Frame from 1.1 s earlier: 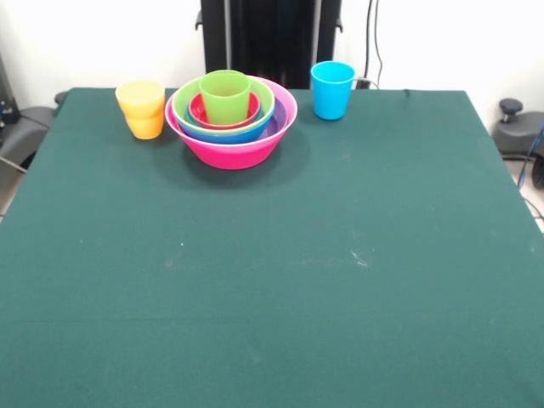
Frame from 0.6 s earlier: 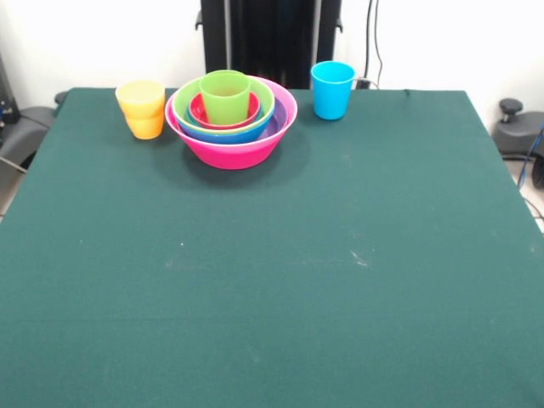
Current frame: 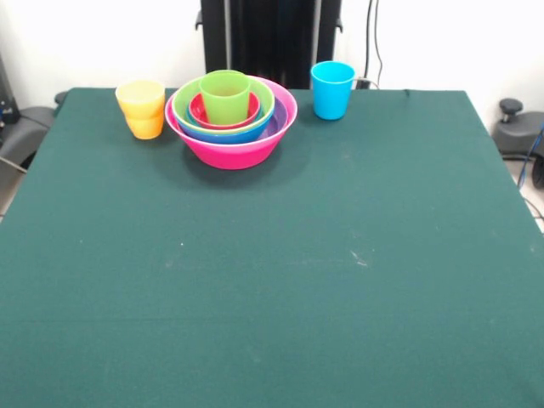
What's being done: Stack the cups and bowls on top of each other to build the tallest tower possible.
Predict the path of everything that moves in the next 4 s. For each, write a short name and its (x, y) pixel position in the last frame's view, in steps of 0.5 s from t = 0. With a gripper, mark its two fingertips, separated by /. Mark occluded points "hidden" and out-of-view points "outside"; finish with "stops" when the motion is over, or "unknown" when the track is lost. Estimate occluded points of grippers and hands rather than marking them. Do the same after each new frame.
gripper: outside outside (308, 22)/(284, 21) (301, 36)/(278, 34) (302, 39)/(278, 35) (307, 53)/(283, 47) (308, 68)/(285, 61) (313, 68)/(291, 60) (329, 19)/(306, 11)

